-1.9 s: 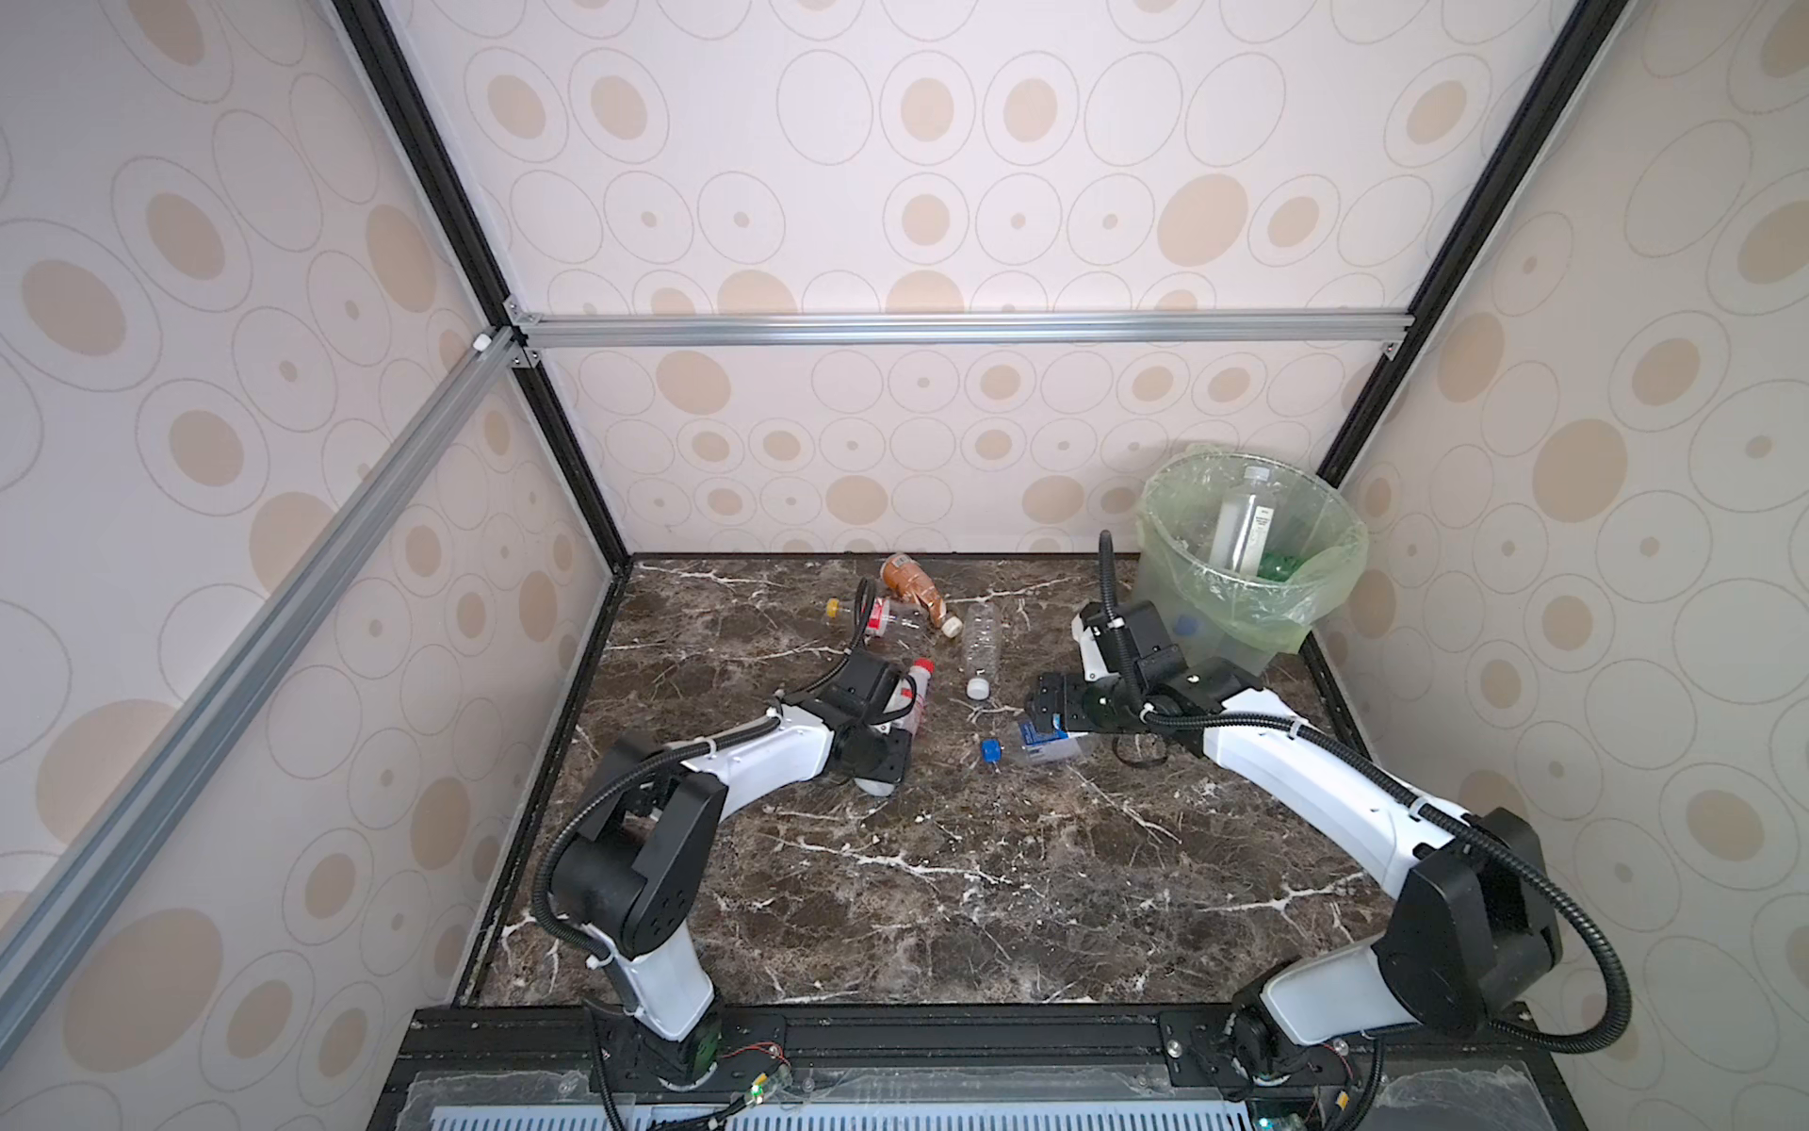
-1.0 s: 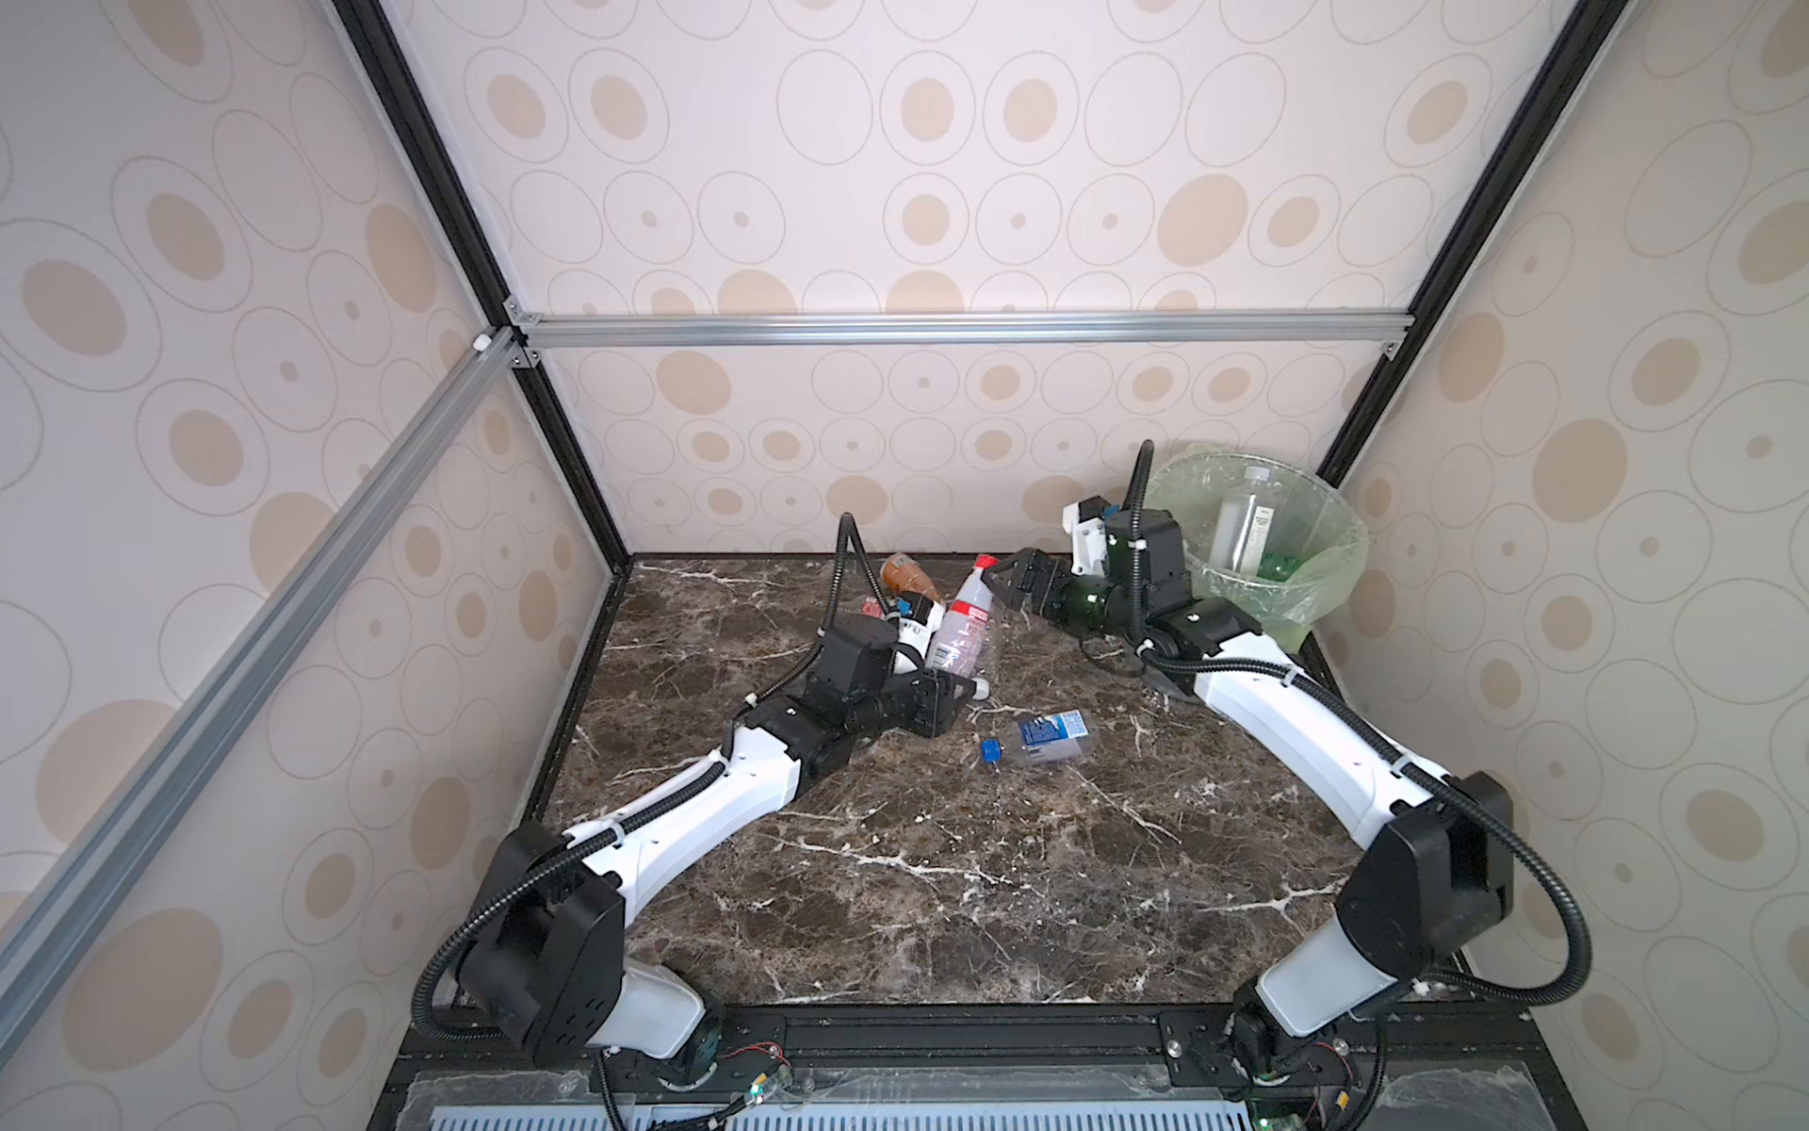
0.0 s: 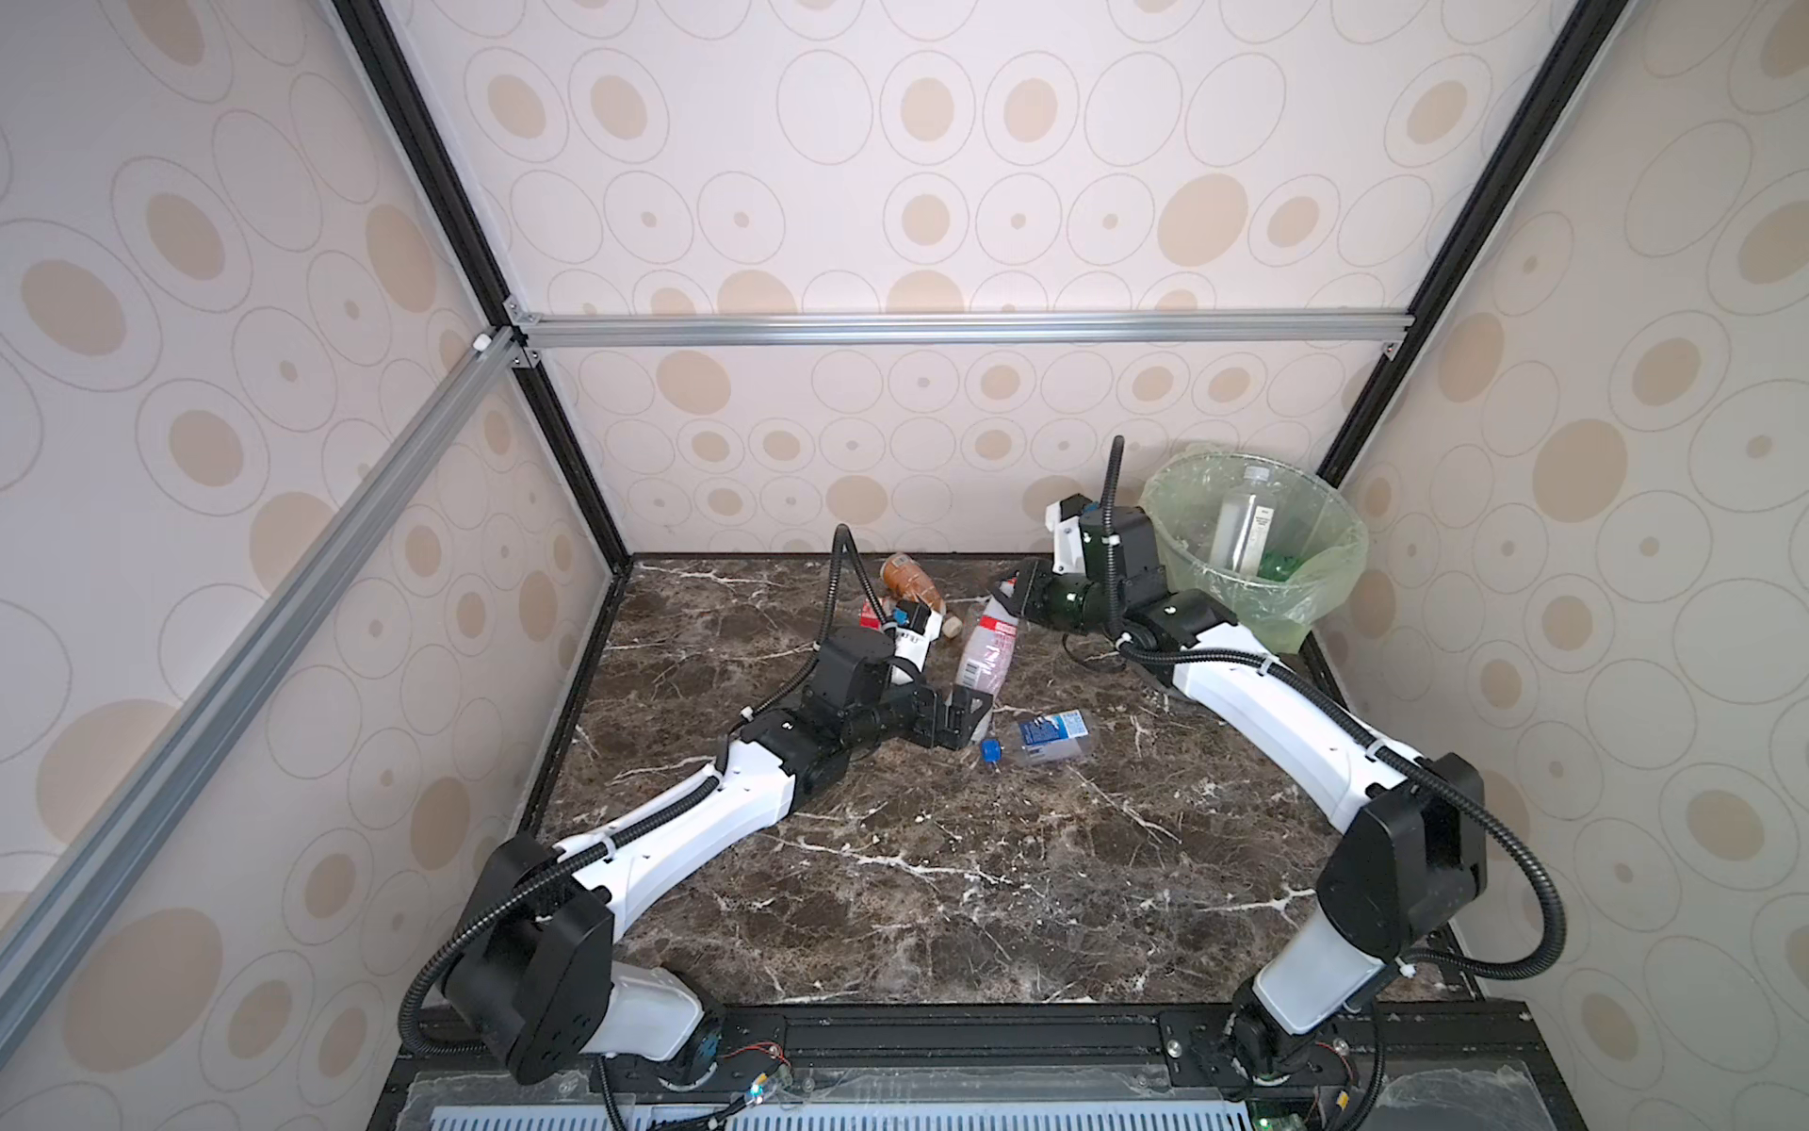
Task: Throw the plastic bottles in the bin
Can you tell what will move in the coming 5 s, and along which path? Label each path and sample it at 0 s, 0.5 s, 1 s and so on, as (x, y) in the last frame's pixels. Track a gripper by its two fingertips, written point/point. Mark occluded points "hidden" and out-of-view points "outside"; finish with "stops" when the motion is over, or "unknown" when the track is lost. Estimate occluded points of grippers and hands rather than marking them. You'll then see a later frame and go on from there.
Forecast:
white bottle with red cap: (986, 656) (1133, 547) (1270, 455) (1301, 461) (1232, 537) hidden hidden hidden hidden hidden hidden
robot's left gripper: (930, 682)/(991, 702) (992, 603)/(1056, 628) (1034, 571)/(1097, 602) (1030, 576)/(1093, 608) (1030, 584)/(1092, 615) (1014, 598)/(1079, 624) (949, 663)/(1016, 674) (955, 709)/(1015, 734) (1003, 700)/(1049, 745) (1024, 721)/(1062, 767) (1040, 734)/(1061, 760)
robot's right gripper: (990, 583)/(1007, 590) (1141, 464)/(1169, 464) (1352, 331)/(1394, 336) (1350, 369)/(1382, 380) (1276, 412)/(1368, 442) (1280, 415)/(1372, 447) (1122, 570)/(1203, 579) (1113, 693)/(1190, 702) (1163, 708)/(1235, 735) stops

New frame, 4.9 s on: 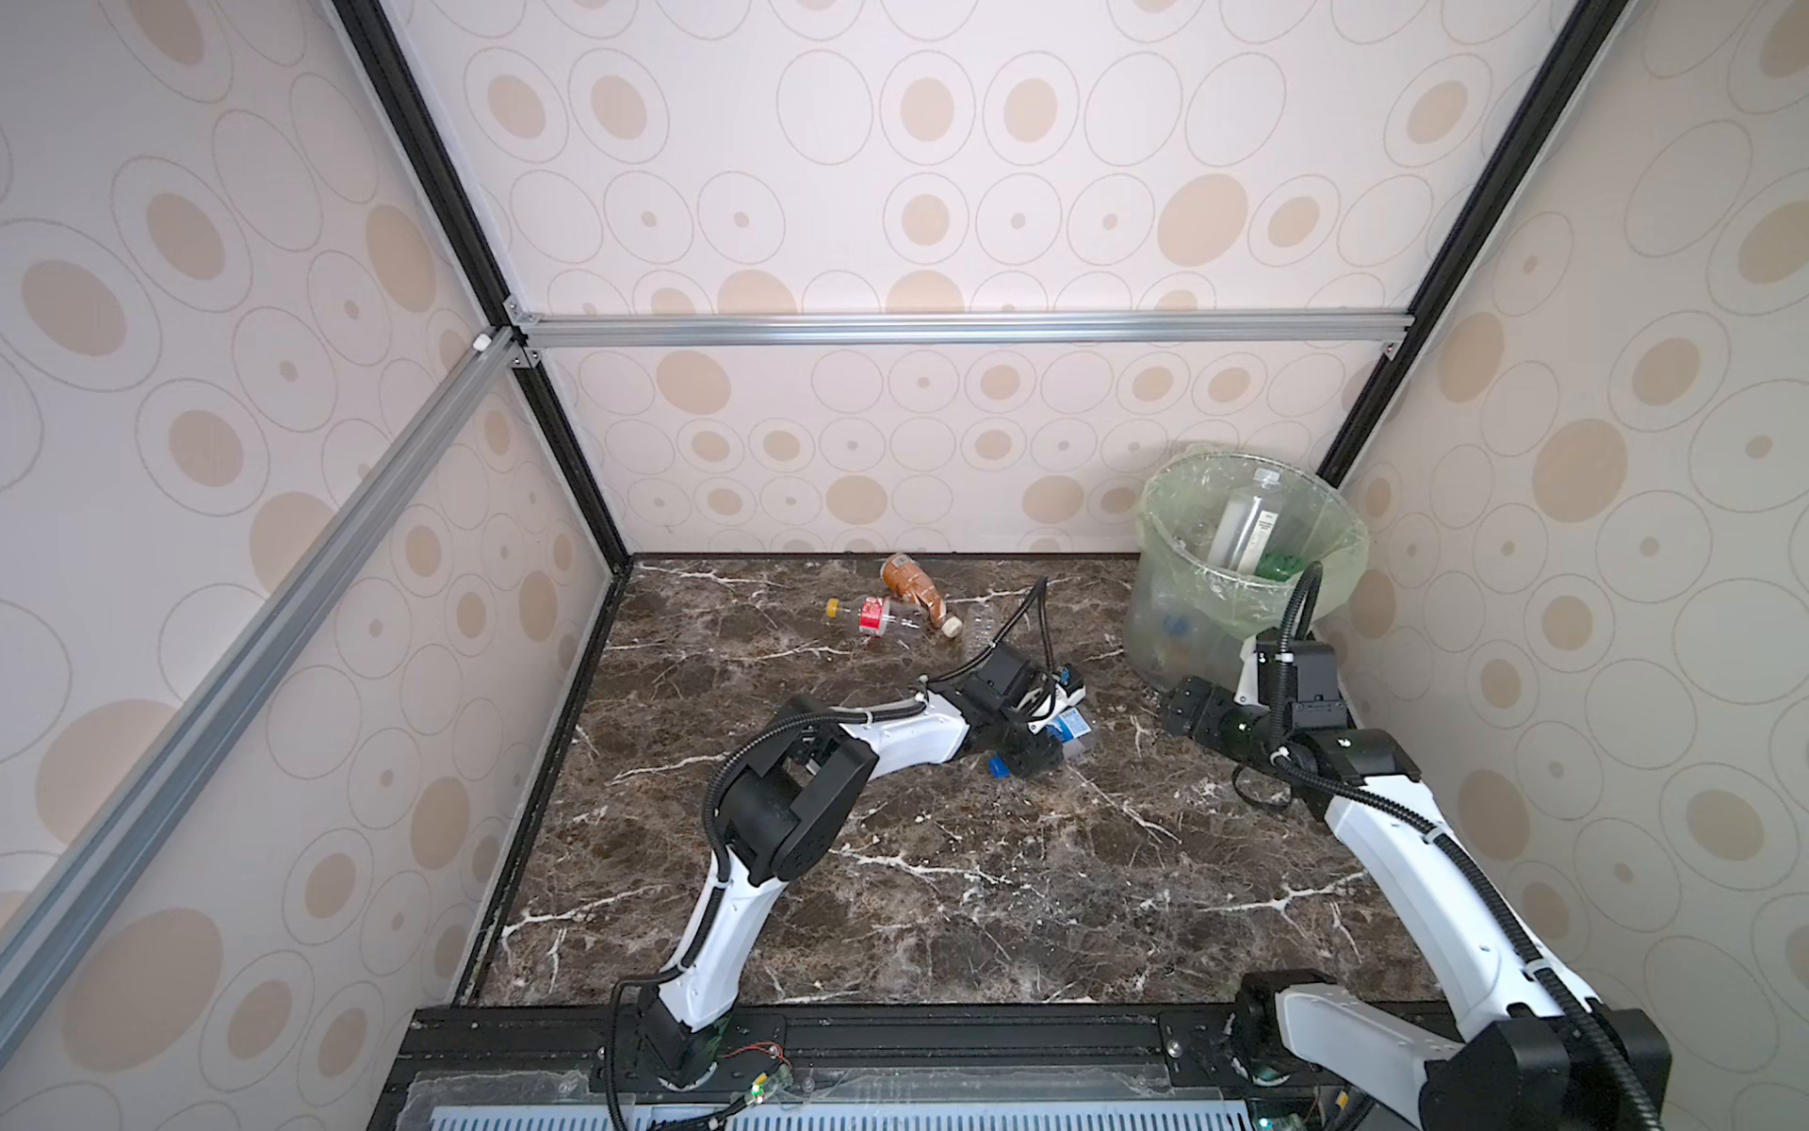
blue-label bottle with blue cap: (1046, 741) (1055, 718) (1083, 657) (1090, 655) (1126, 627) (1221, 541) (1236, 526) (1223, 538) (1209, 550) stops
robot's left gripper: (1038, 733)/(1061, 761) (1048, 702)/(1073, 727) (1069, 658)/(1098, 680) (1091, 656)/(1121, 682) (1080, 655)/(1125, 693) (1071, 622)/(1127, 672) (1091, 554)/(1151, 614) (1075, 577)/(1132, 632) (1077, 579)/(1133, 633) (962, 556)/(1025, 569) (857, 564)/(913, 546)
robot's right gripper: (1166, 701)/(1233, 733) (1161, 693)/(1224, 728) (1151, 631)/(1195, 672) (1099, 606)/(1131, 634) (1108, 606)/(1130, 623) (1229, 457)/(1270, 466) (1381, 316)/(1441, 323) (1243, 470)/(1329, 469) (1309, 402)/(1422, 417) (1173, 452)/(1270, 453) (1026, 563)/(1100, 553)

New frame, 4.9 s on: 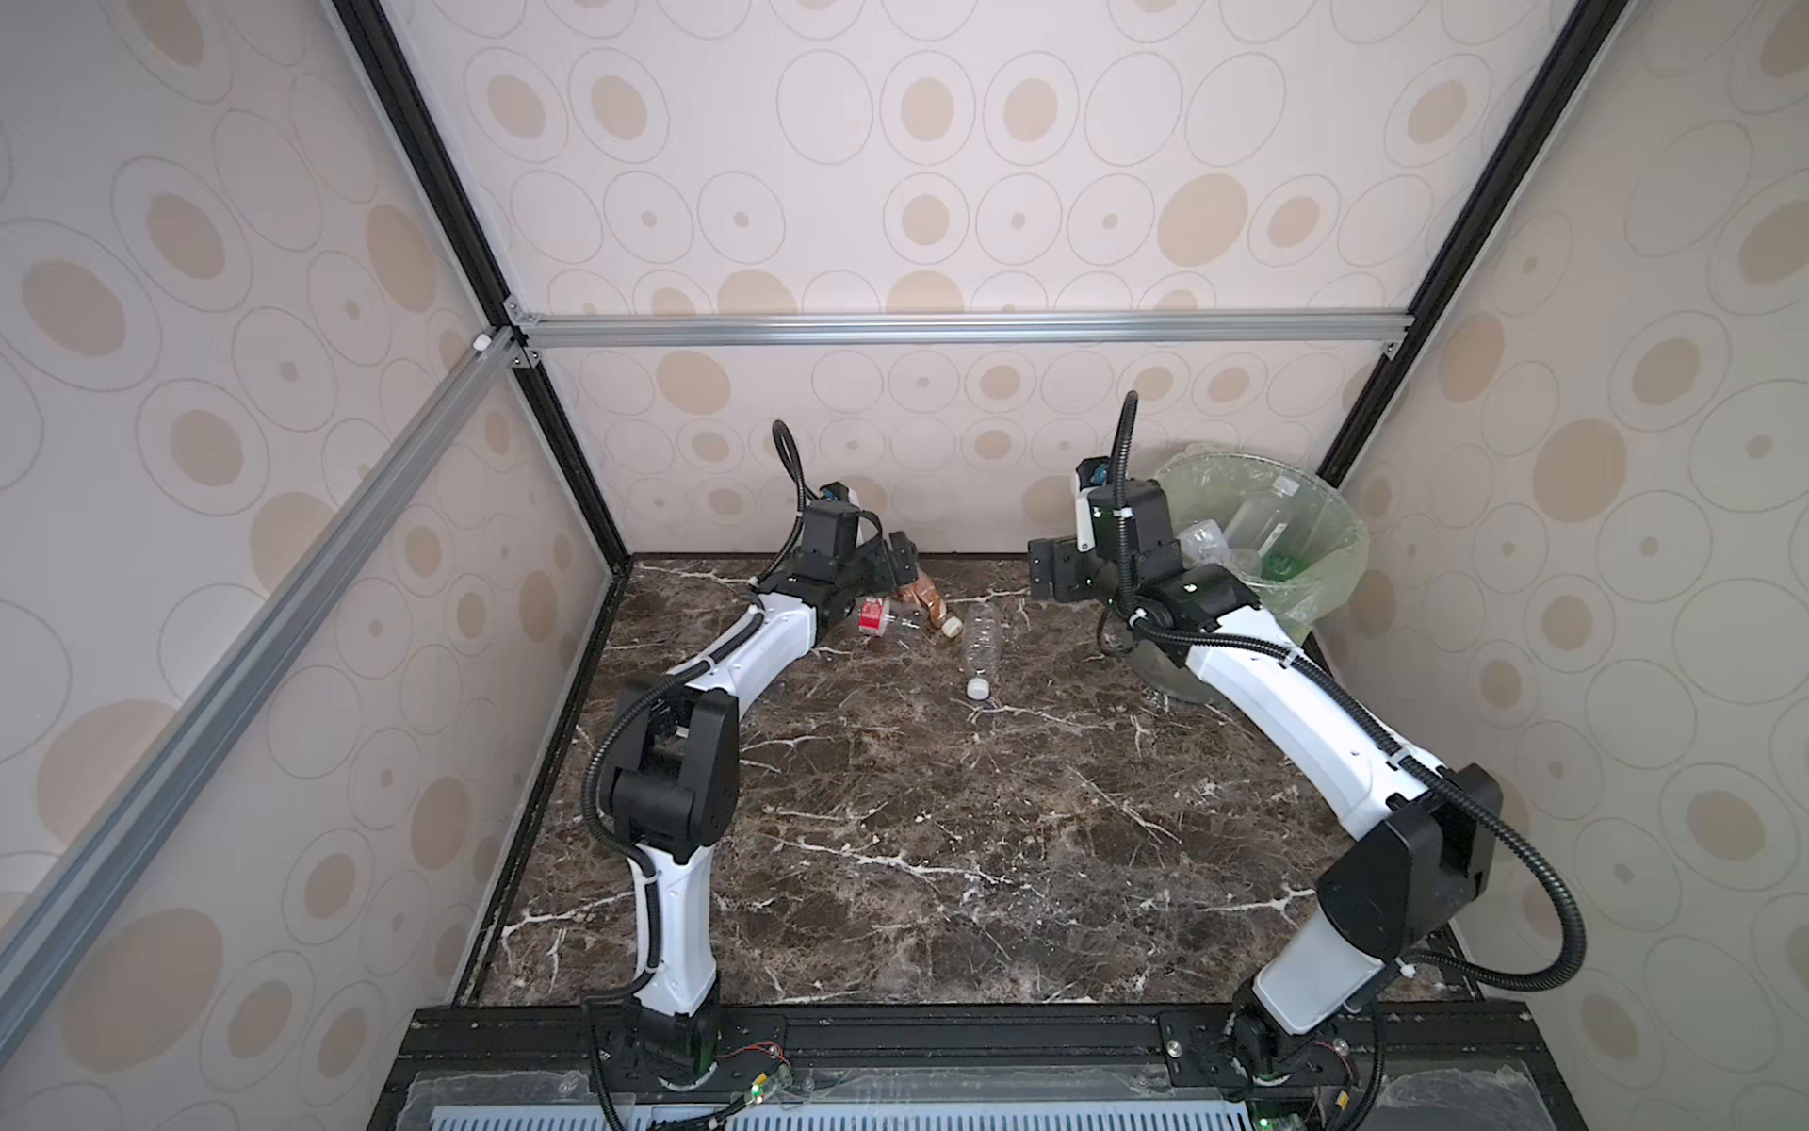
red-label bottle with yellow cap: (876, 614) (879, 616) (883, 635) (885, 652) (885, 660) (885, 661) hidden hidden hidden hidden hidden
robot's left gripper: (858, 565)/(916, 550) (876, 559)/(928, 544) (873, 587)/(925, 576) (863, 603)/(918, 593) (863, 620)/(920, 616) (869, 629)/(928, 635) (862, 604)/(914, 639) (871, 592)/(903, 650) (880, 627)/(900, 687) (881, 637)/(899, 692) (886, 651)/(897, 685)
robot's right gripper: (1033, 553)/(1109, 543) (1023, 610)/(1094, 601) (1025, 612)/(1097, 603) (1033, 625)/(1105, 618) (1036, 641)/(1108, 636) (1042, 652)/(1113, 647) (1046, 662)/(1118, 658) (1048, 661)/(1121, 656) (1021, 659)/(1086, 652) (995, 665)/(1053, 657) (1009, 658)/(1066, 657)

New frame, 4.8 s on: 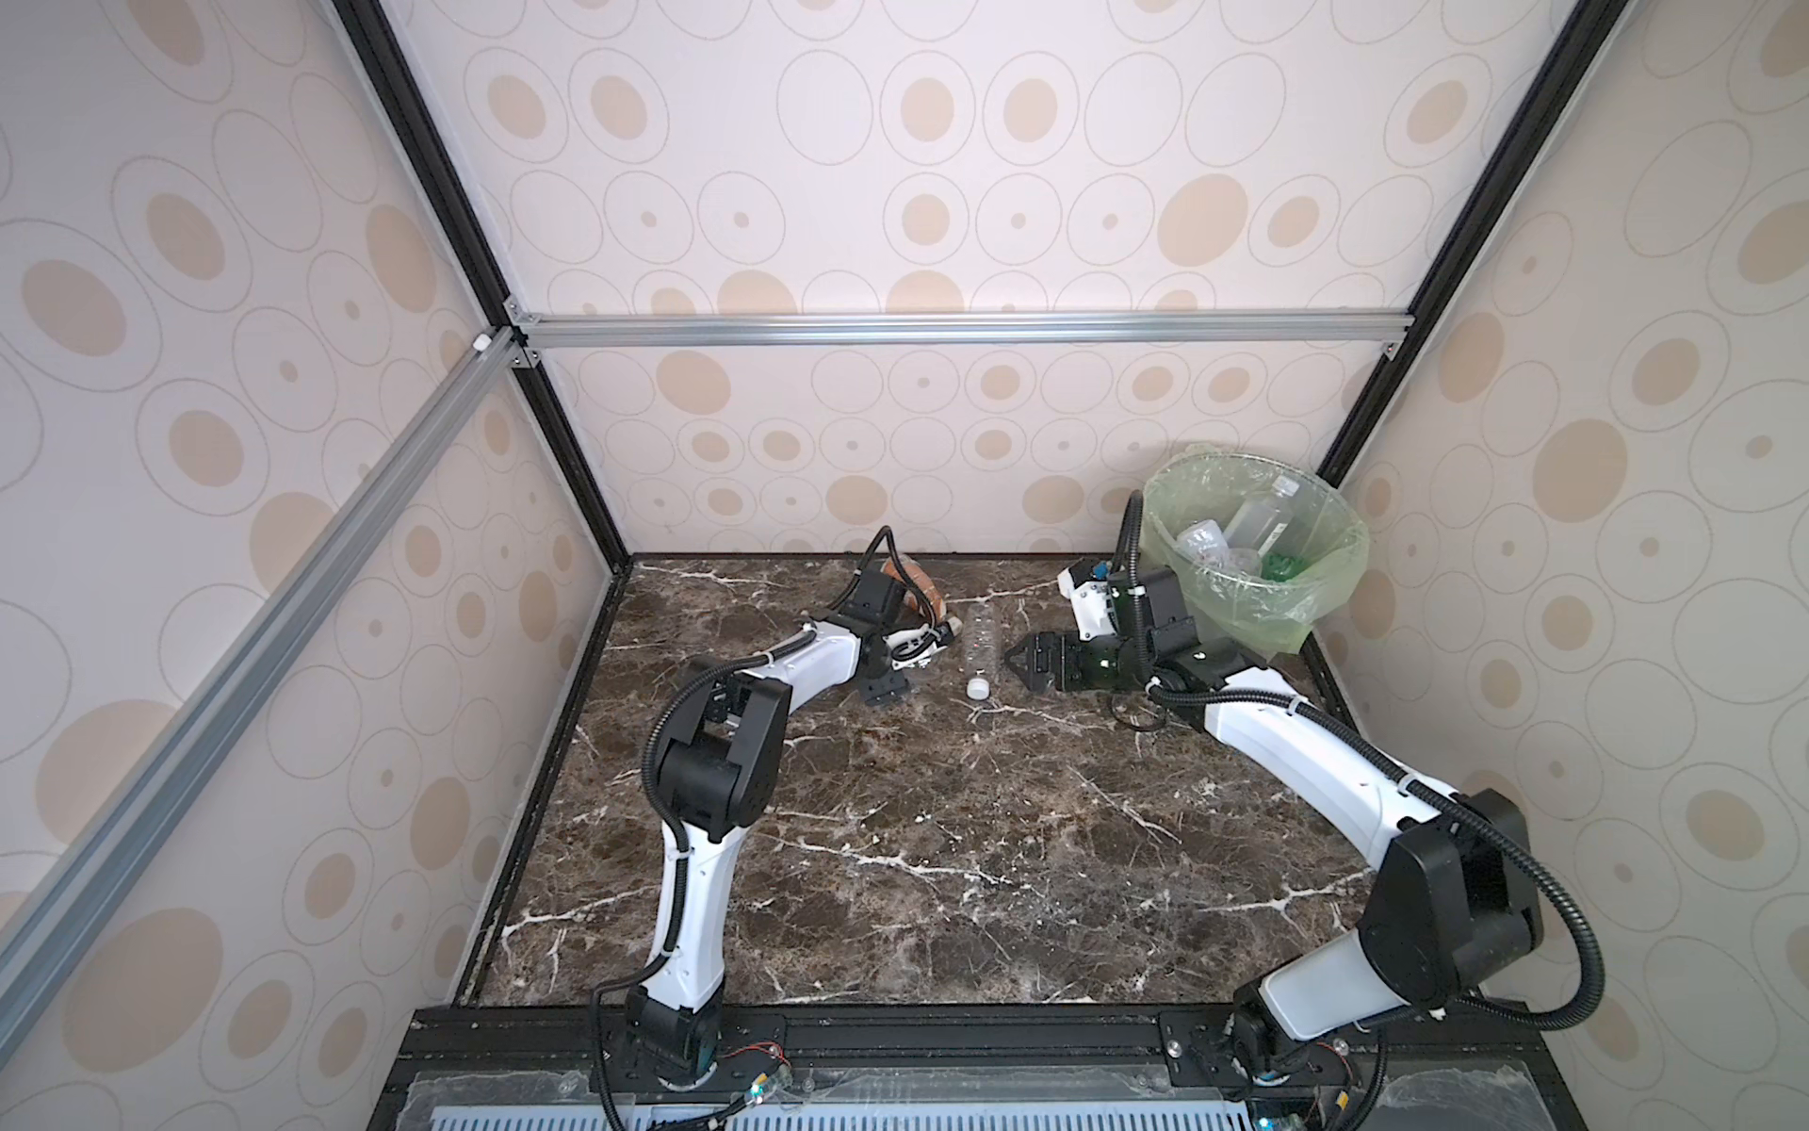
red-label bottle with yellow cap: hidden (896, 667) (936, 608) (981, 591) (991, 597) (1001, 604) (1049, 576) (1216, 485) (1266, 468) (1229, 513) (1198, 546)
robot's left gripper: (881, 647)/(895, 689) (897, 654)/(911, 686) (924, 609)/(951, 633) (969, 586)/(997, 605) (1000, 596)/(1026, 617) (999, 601)/(1027, 620) (994, 596)/(1043, 633) (990, 566)/(1045, 613) (992, 566)/(1047, 616) (995, 574)/(1048, 623) (967, 557)/(1030, 597)
robot's right gripper: (1006, 658)/(1064, 656) (1012, 657)/(1070, 658) (1033, 633)/(1090, 648) (1023, 582)/(1069, 604) (1006, 569)/(1045, 585) (1000, 569)/(1028, 580) (1024, 551)/(1053, 563) (1222, 441)/(1259, 460) (1318, 391)/(1359, 416) (1233, 480)/(1290, 525) (1260, 437)/(1318, 482)

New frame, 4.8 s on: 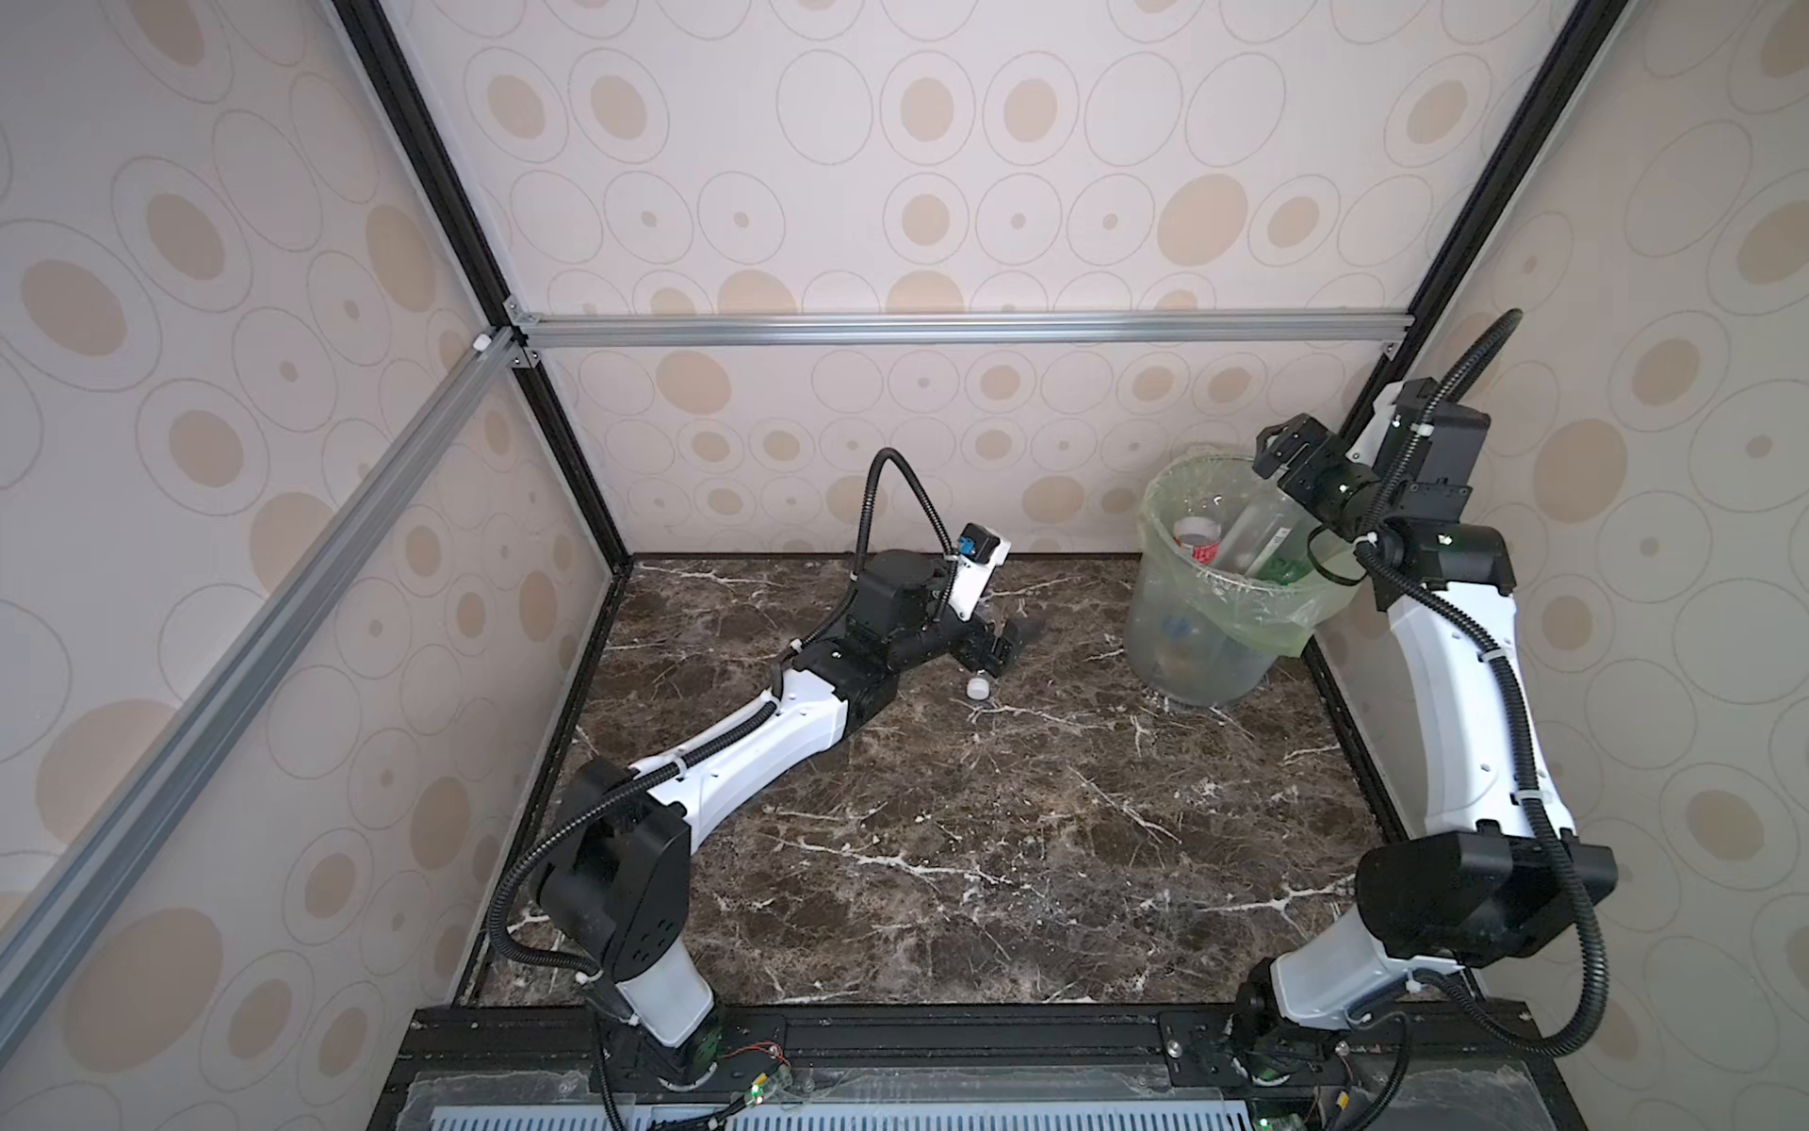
brown bottle with cream cap: hidden hidden hidden (916, 591) (917, 592) (918, 594) (923, 588) (926, 567) (952, 552) stops
robot's left gripper: (987, 578)/(1043, 623) (942, 550)/(1008, 579) (861, 560)/(926, 552) (874, 614)/(923, 581) (886, 599)/(929, 563) (891, 595)/(921, 566) (898, 594)/(920, 575) (911, 561)/(935, 546) (942, 533)/(965, 520) (953, 546)/(975, 532) (956, 545)/(977, 529)
robot's right gripper: (1264, 435)/(1321, 482) (1219, 457)/(1279, 495) (1055, 553)/(1118, 560) (1026, 590)/(1089, 592) (1010, 597)/(1068, 599) (1007, 596)/(1065, 599) (1010, 605)/(1068, 609) (1010, 619)/(1066, 626) (982, 606)/(1032, 612) (959, 606)/(997, 608) (963, 614)/(981, 614)

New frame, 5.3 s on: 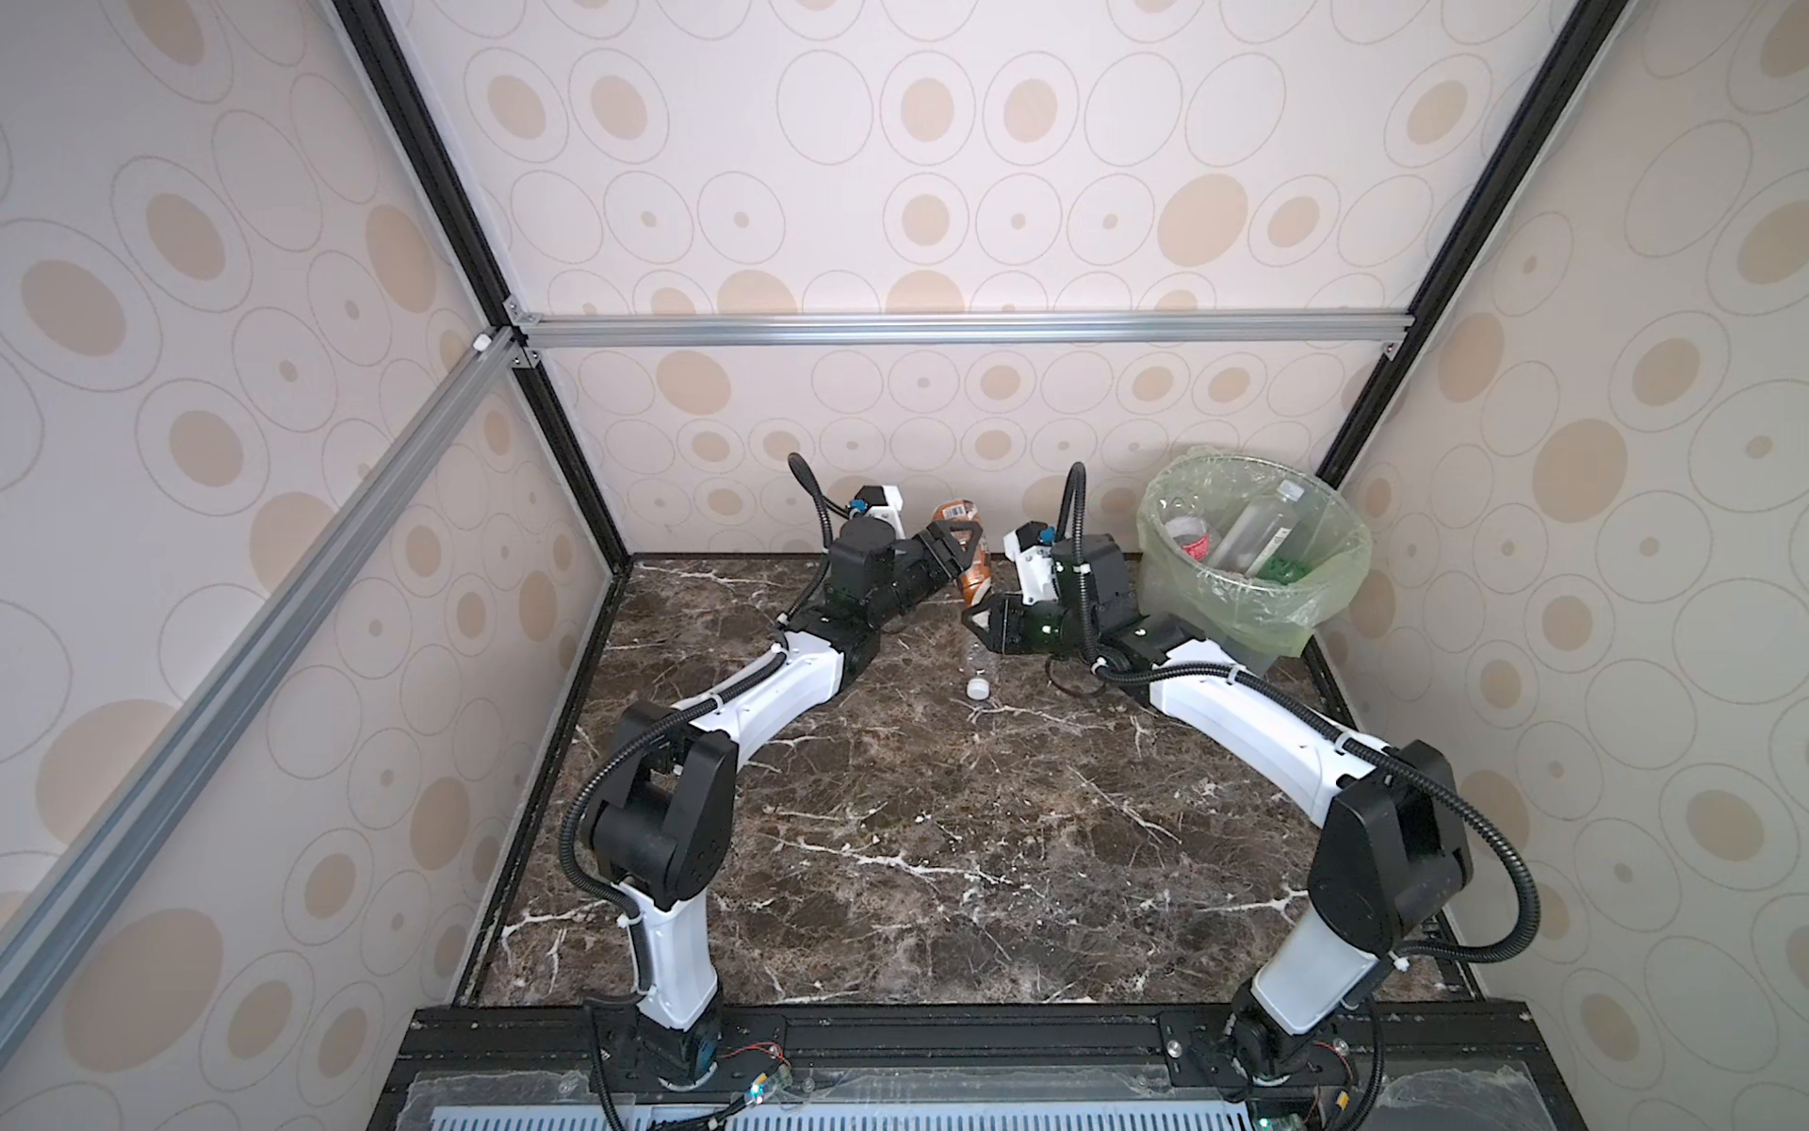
brown bottle with cream cap: (967, 554) (978, 565) (1041, 544) (1125, 508) (1337, 370) (1266, 500) (1227, 564) stops
robot's left gripper: (953, 550)/(980, 528) (944, 556)/(984, 522) (926, 537)/(970, 505) (969, 540)/(1020, 523) (1055, 511)/(1115, 516) (1048, 513)/(1110, 519) (1051, 521)/(1112, 527) (1040, 520)/(1107, 528) (980, 531)/(1052, 551) (926, 603)/(987, 604) (946, 637)/(1003, 636)
robot's right gripper: (965, 617)/(983, 617) (974, 622)/(993, 623) (994, 629)/(1015, 629) (1107, 570)/(1131, 573) (1285, 461)/(1320, 467) (1272, 492)/(1323, 505) (1291, 458)/(1387, 486) (1278, 468)/(1372, 495) (1205, 485)/(1291, 503) (1074, 599)/(1148, 602) (1054, 674)/(1122, 676)

